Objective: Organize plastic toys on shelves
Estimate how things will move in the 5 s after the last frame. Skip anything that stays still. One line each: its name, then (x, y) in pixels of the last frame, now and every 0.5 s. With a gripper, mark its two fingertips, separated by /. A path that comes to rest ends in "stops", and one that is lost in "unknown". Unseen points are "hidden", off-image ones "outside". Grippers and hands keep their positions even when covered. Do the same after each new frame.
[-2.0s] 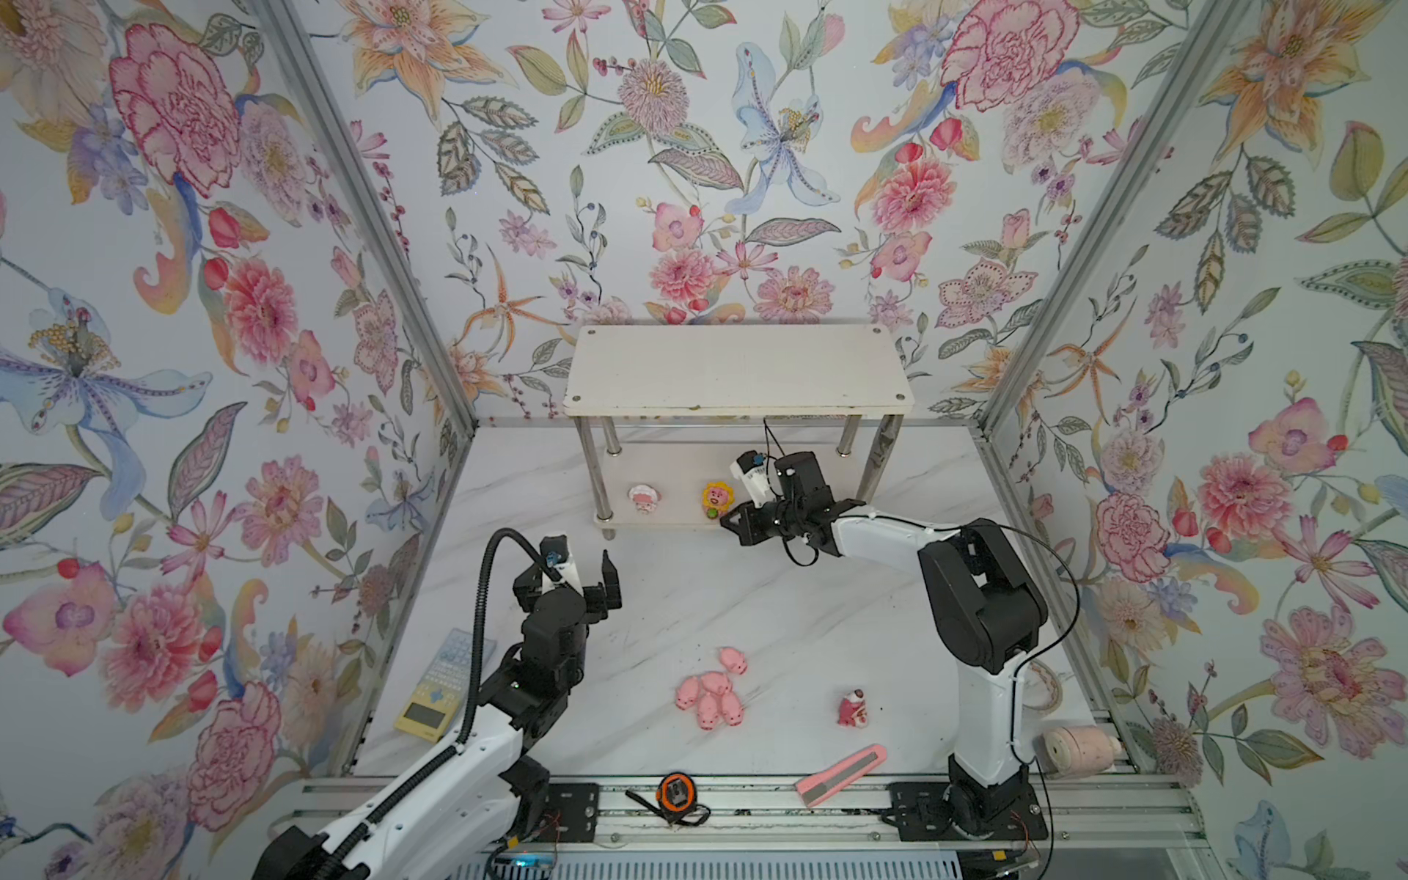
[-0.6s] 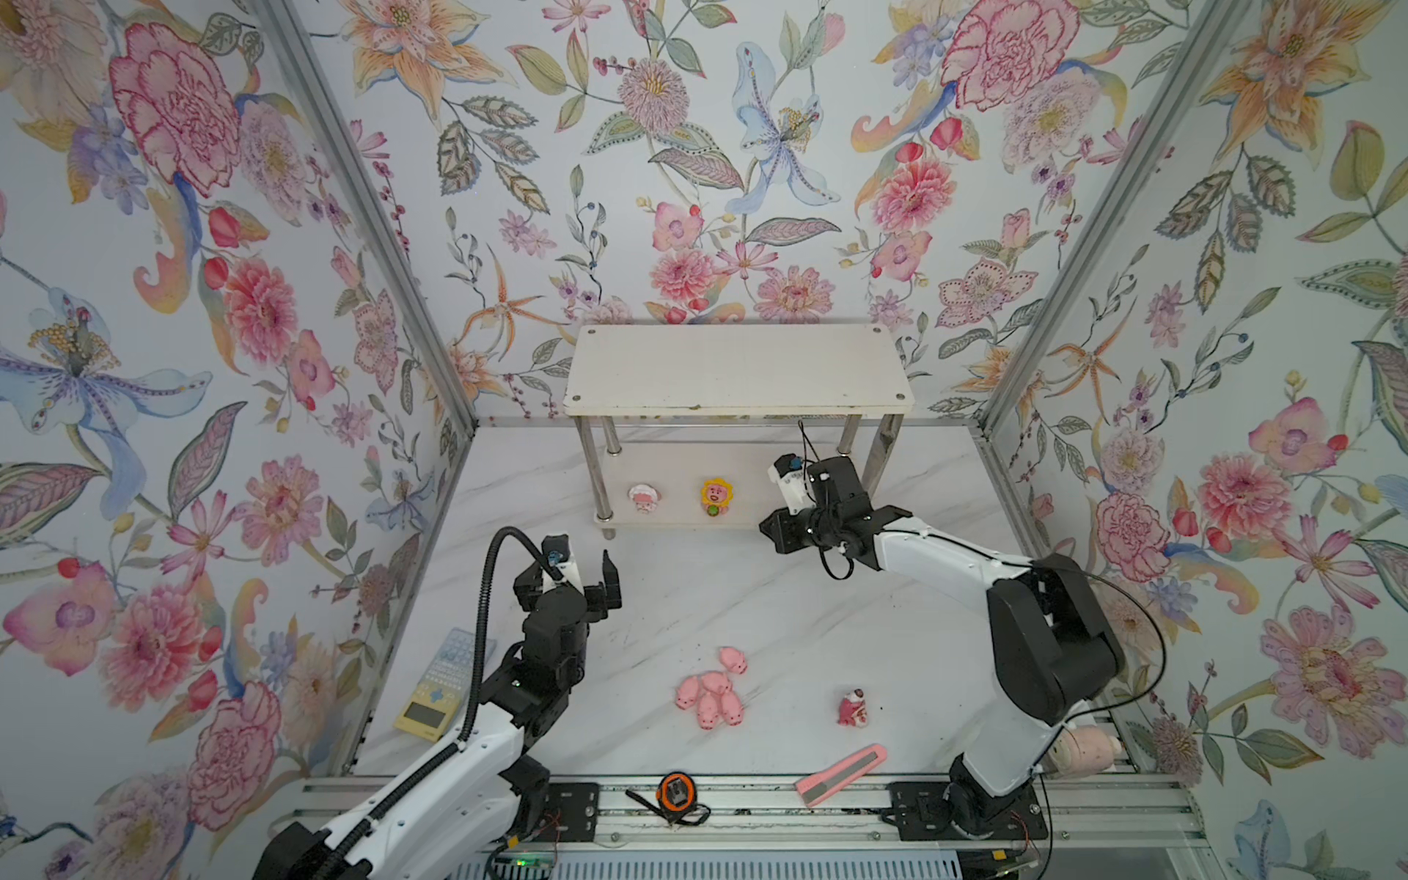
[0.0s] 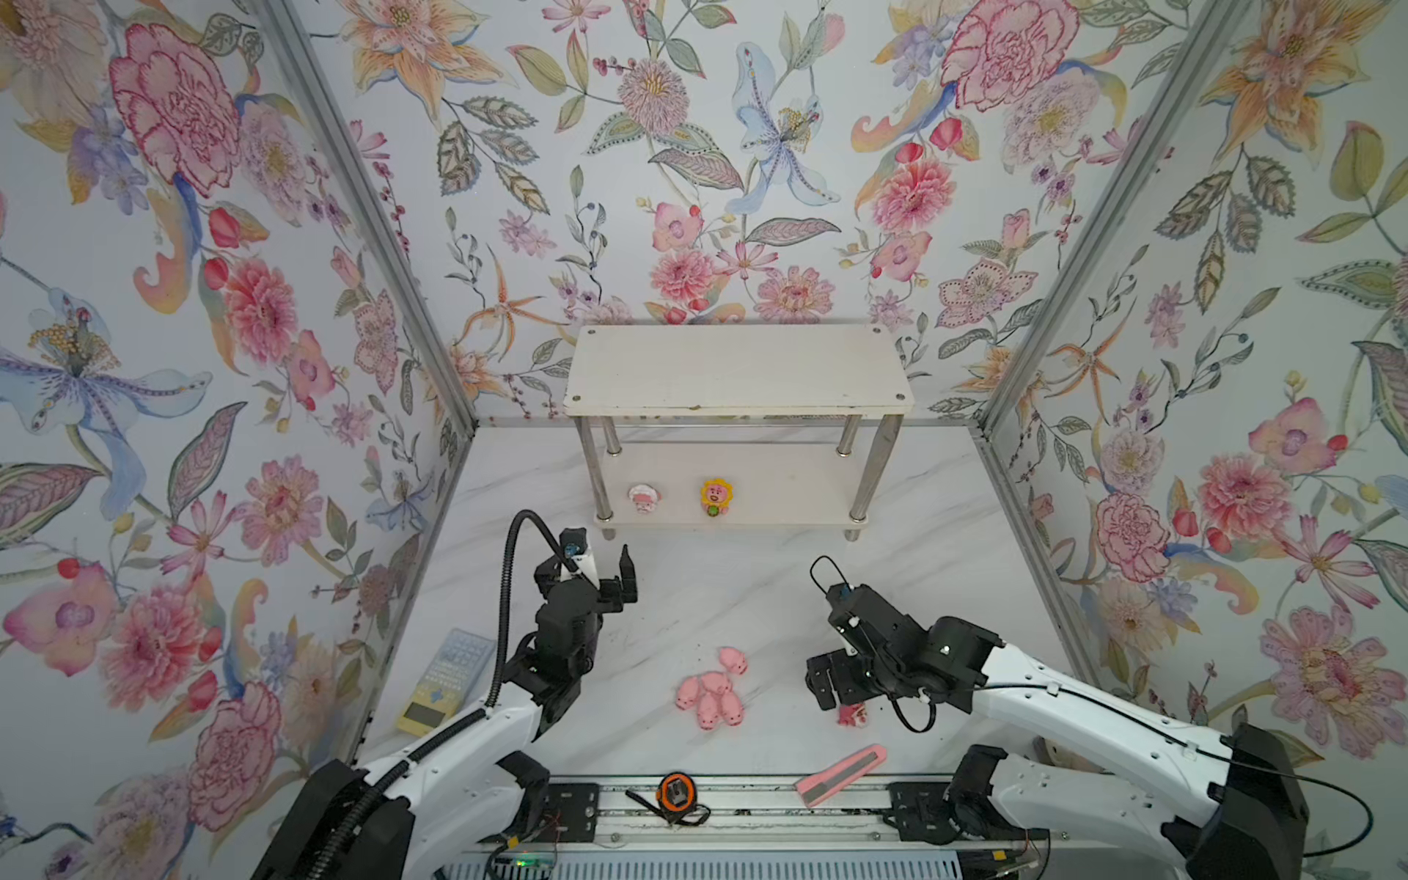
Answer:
robot's right gripper: (809, 682)/(863, 666) (842, 715)/(886, 710) (831, 700)/(860, 701) (799, 699)/(839, 701) (803, 705)/(842, 698) (803, 716)/(838, 704) (804, 688)/(823, 683) (786, 528)/(804, 529) (783, 506)/(801, 507) (777, 504)/(808, 506) (767, 505)/(801, 508)

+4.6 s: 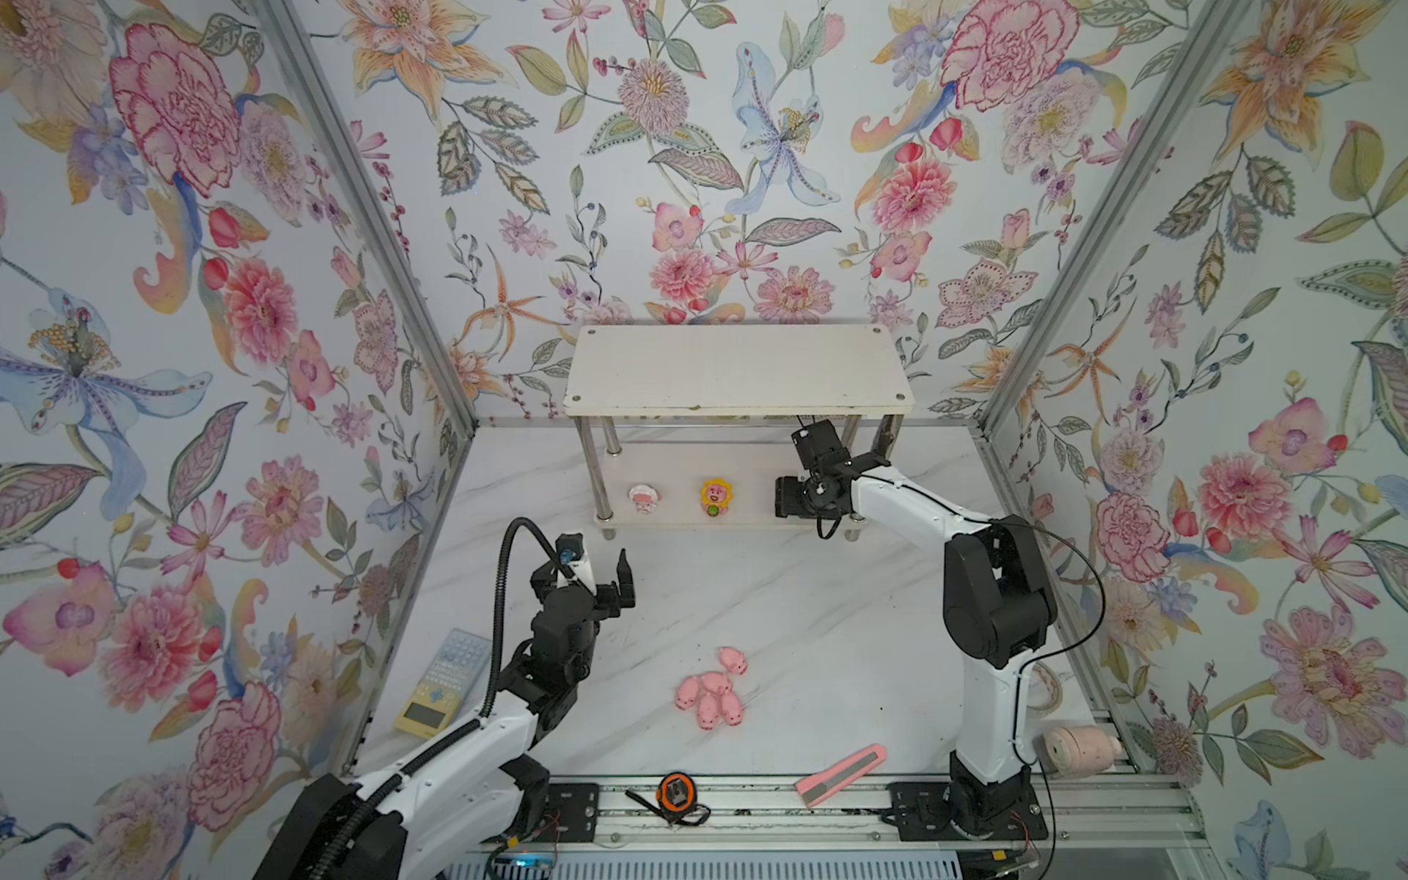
pink pig toy: (733, 660) (733, 660) (733, 660) (733, 660) (733, 660) (734, 656) (767, 586) (851, 442) (872, 375) stops
robot's right gripper: (777, 504)/(809, 506) (764, 508)/(798, 510) (765, 514)/(800, 518) (766, 586)/(793, 583) (735, 681)/(760, 663) (731, 674)/(746, 662) (752, 637)/(760, 632) (861, 442)/(870, 441) (867, 377)/(876, 376) (860, 389)/(870, 389) (861, 393)/(879, 392)

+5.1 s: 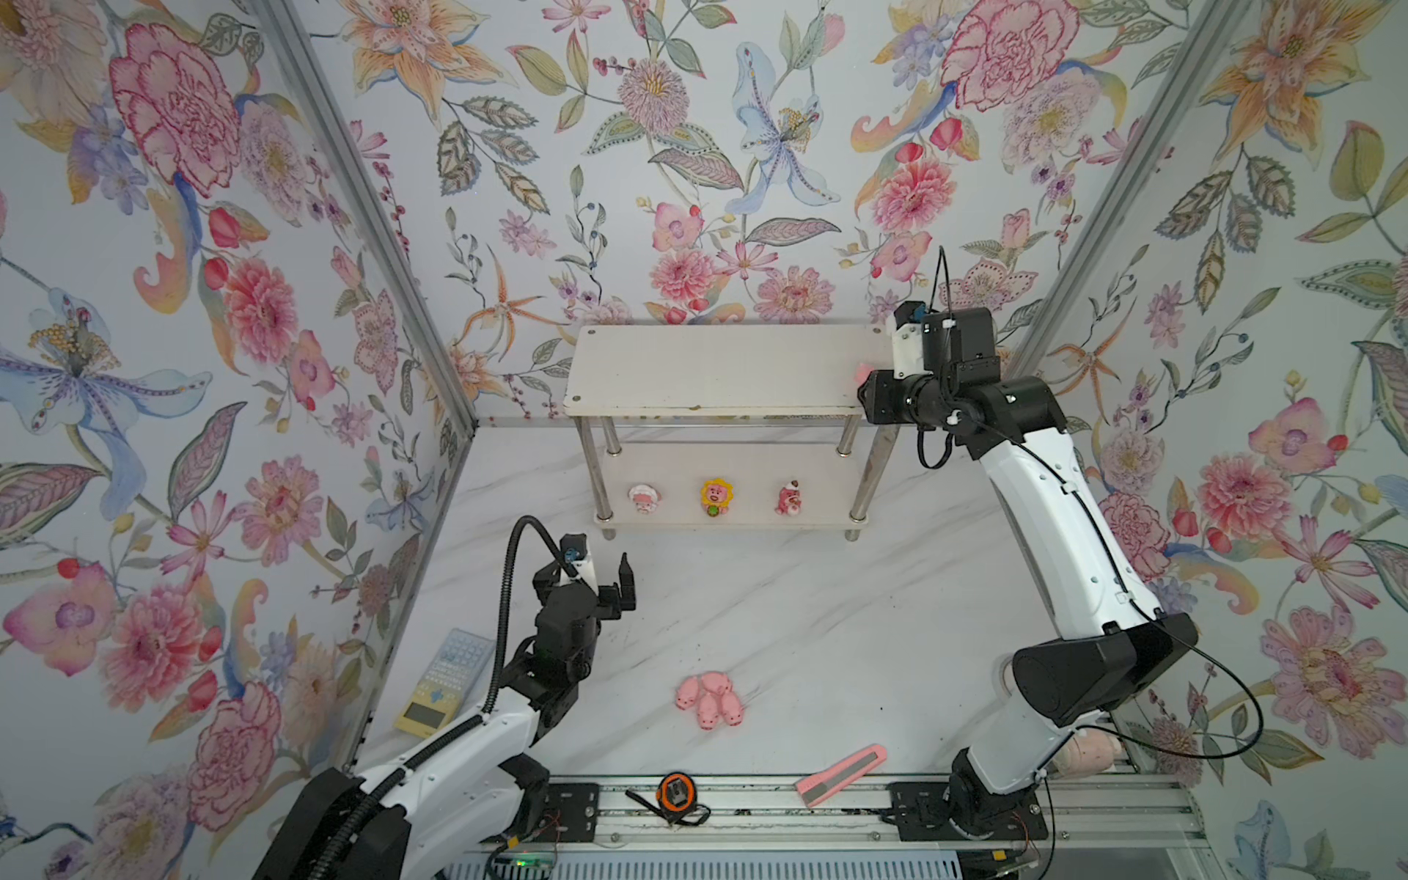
robot's right gripper: (859, 393)/(881, 392) (854, 390)/(887, 390) (849, 375)/(888, 375) (833, 376)/(868, 373) (829, 384)/(857, 381) (846, 381)/(861, 382) (856, 384)/(873, 386) (840, 383)/(871, 386) (874, 440)/(909, 440) (763, 665)/(777, 648) (734, 737)/(754, 707)

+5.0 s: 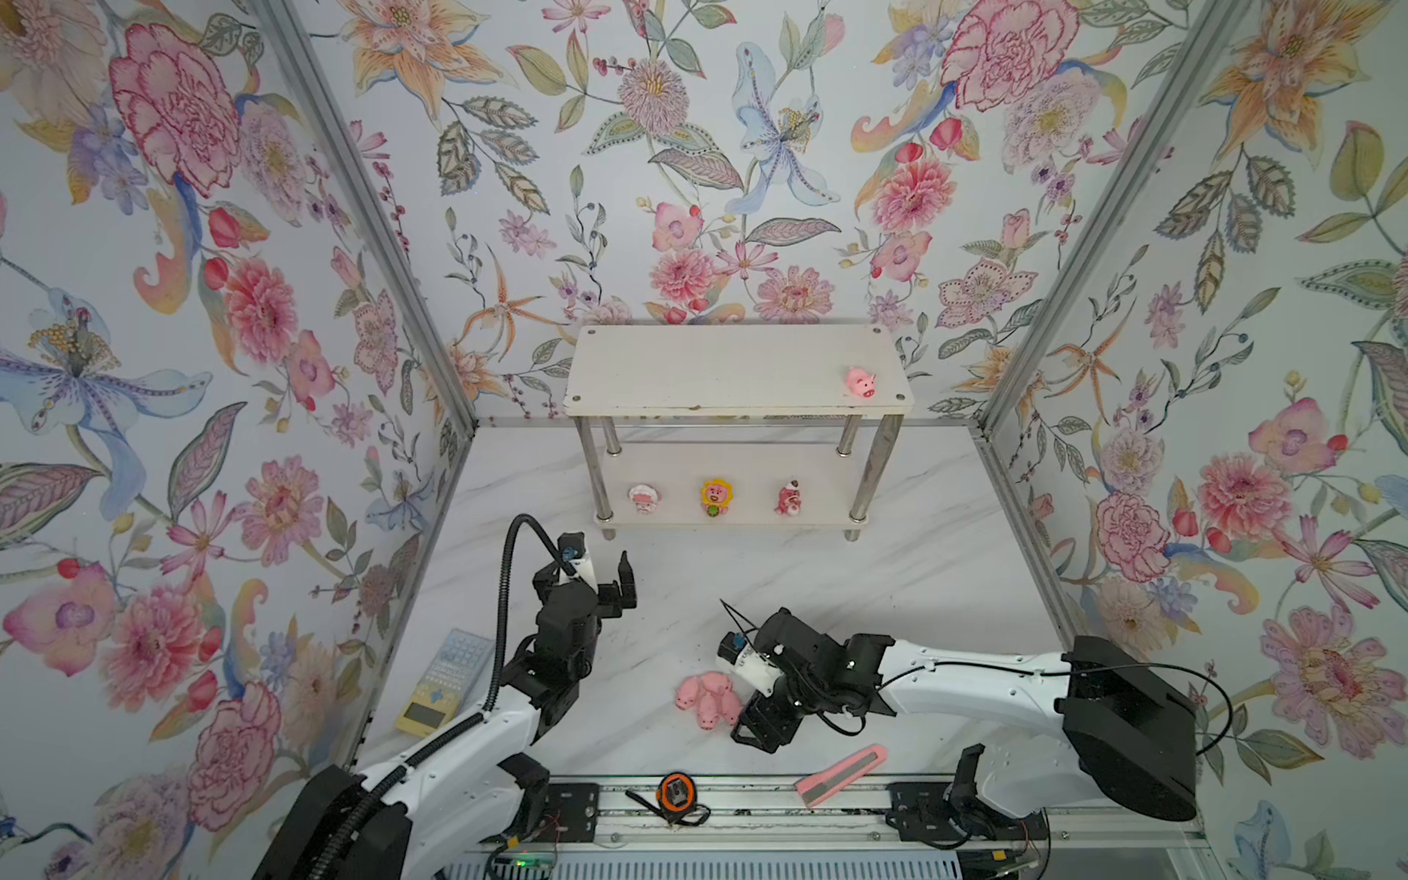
pink pig toy: (730, 708) (729, 701) (769, 663) (800, 530) (809, 394) (803, 372) (794, 381) stops
robot's right gripper: (734, 737)/(754, 707) (728, 718)/(740, 705) (766, 676)/(773, 671) (792, 563)/(801, 559) (814, 367)/(826, 363) (793, 392)/(804, 388) (785, 393)/(804, 387) (781, 394)/(812, 384) (838, 365)/(879, 354) (849, 378)/(891, 371) (848, 376)/(878, 375)

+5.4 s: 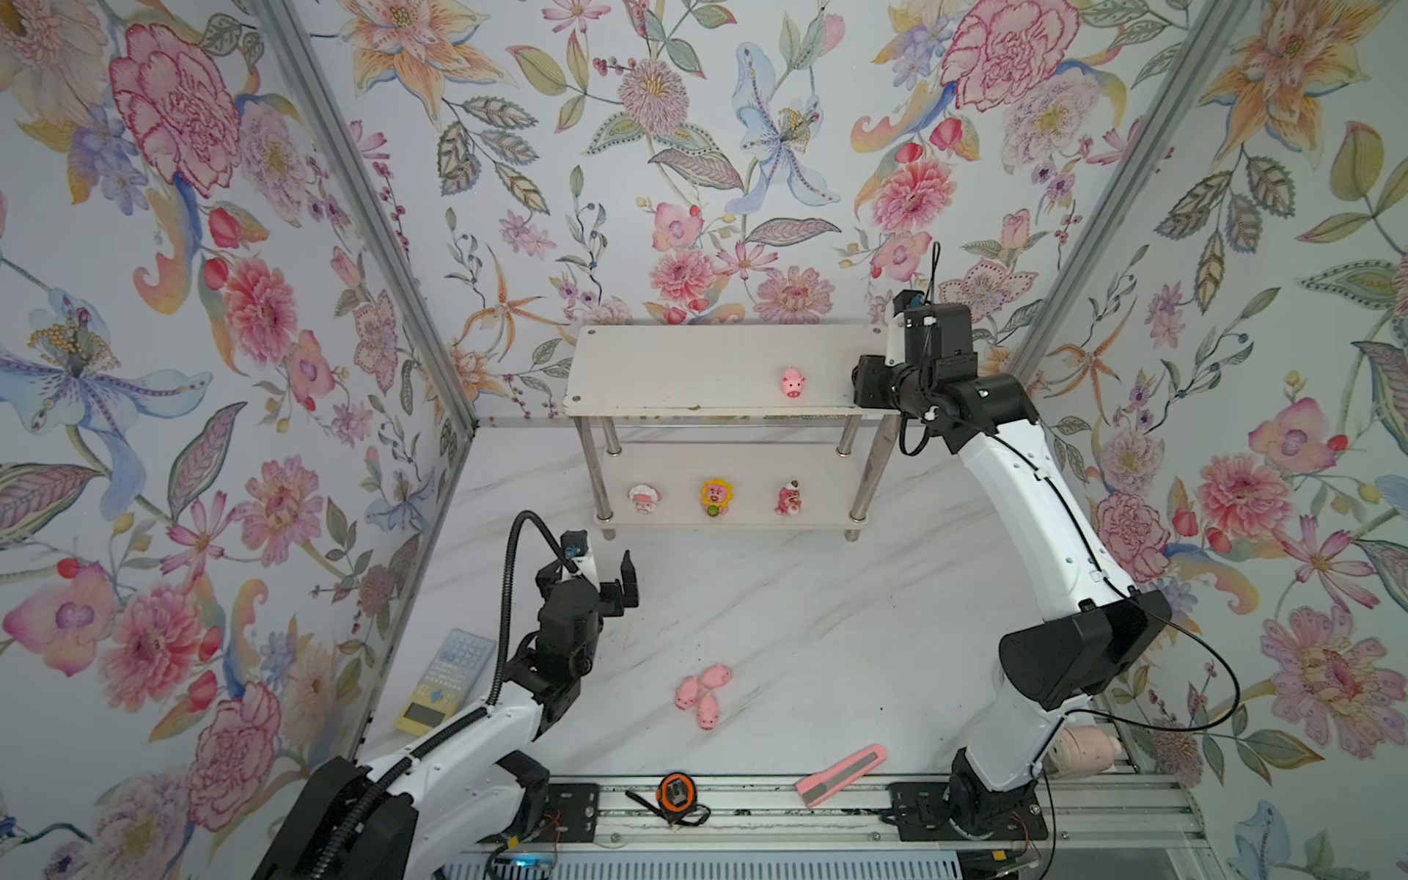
pink pig toy: (715, 675) (715, 675) (715, 675) (715, 675) (715, 675) hidden hidden (733, 623) (731, 623) hidden hidden
robot's left gripper: (569, 555)/(627, 554) (567, 554)/(625, 552) (571, 557)/(627, 555) (585, 567)/(639, 565) (588, 570)/(642, 568) (590, 569)/(644, 568) (591, 562)/(646, 561) (594, 566)/(648, 565) (646, 571)/(694, 581) (700, 591)/(748, 610) (716, 601)/(757, 615)
robot's right gripper: (854, 373)/(884, 375) (852, 371)/(891, 371) (773, 521)/(800, 507) (727, 673)/(748, 648) (733, 724)/(747, 705) (711, 706)/(718, 697) (699, 646)/(707, 641) (716, 623)/(735, 614) (757, 624)/(777, 618) (793, 605)/(820, 603) (790, 618)/(821, 615)

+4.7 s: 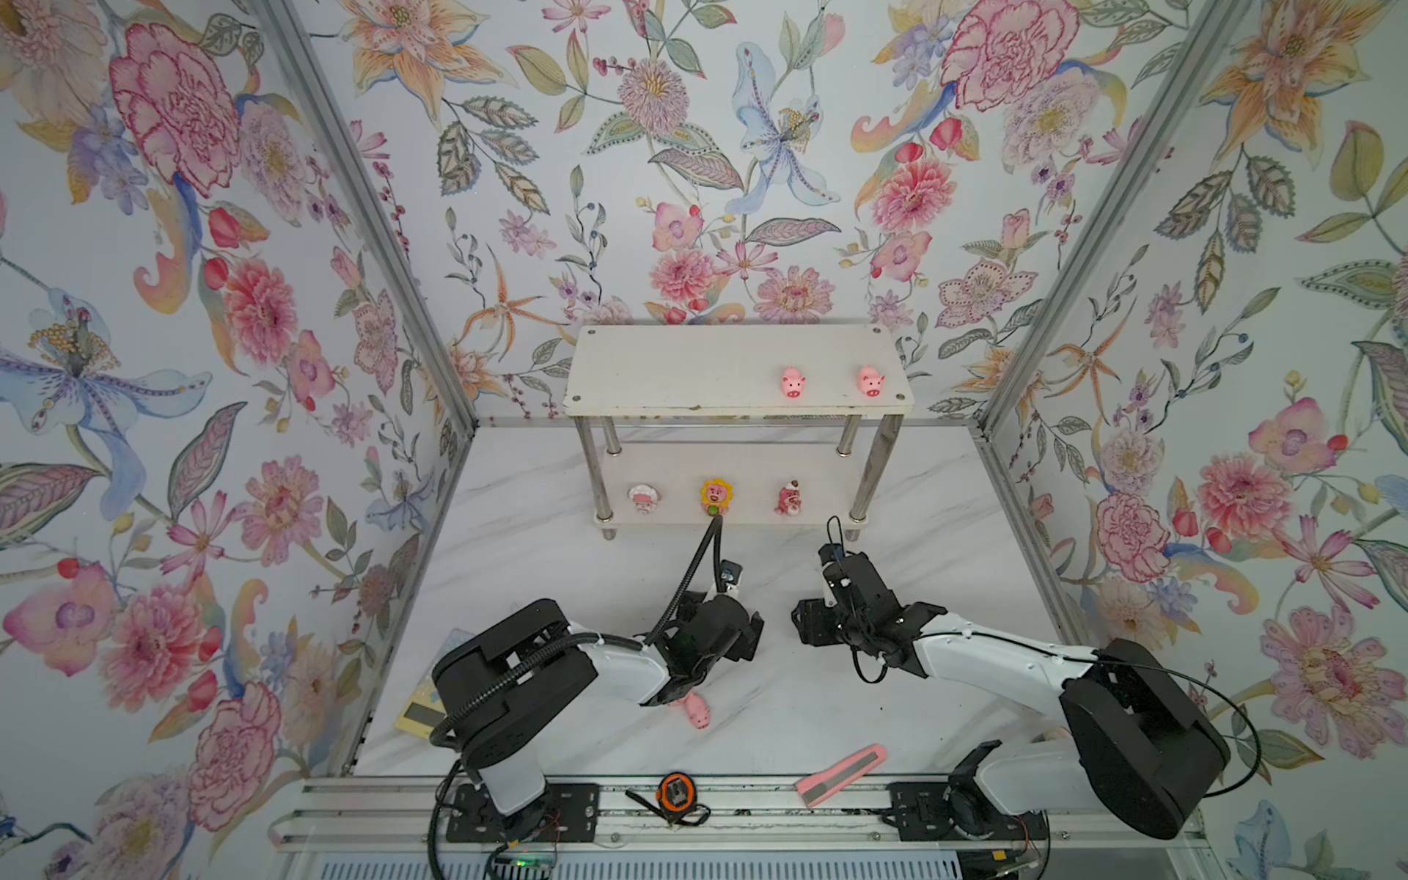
robot's left gripper: (709, 598)/(757, 617) (721, 600)/(759, 613) (718, 603)/(753, 614) (722, 613)/(742, 617) (718, 609)/(732, 612) (717, 471)/(733, 472) (725, 321)/(743, 321) (717, 359)/(733, 360) (712, 363)/(728, 363) (699, 364)/(738, 364) (642, 360)/(688, 358)

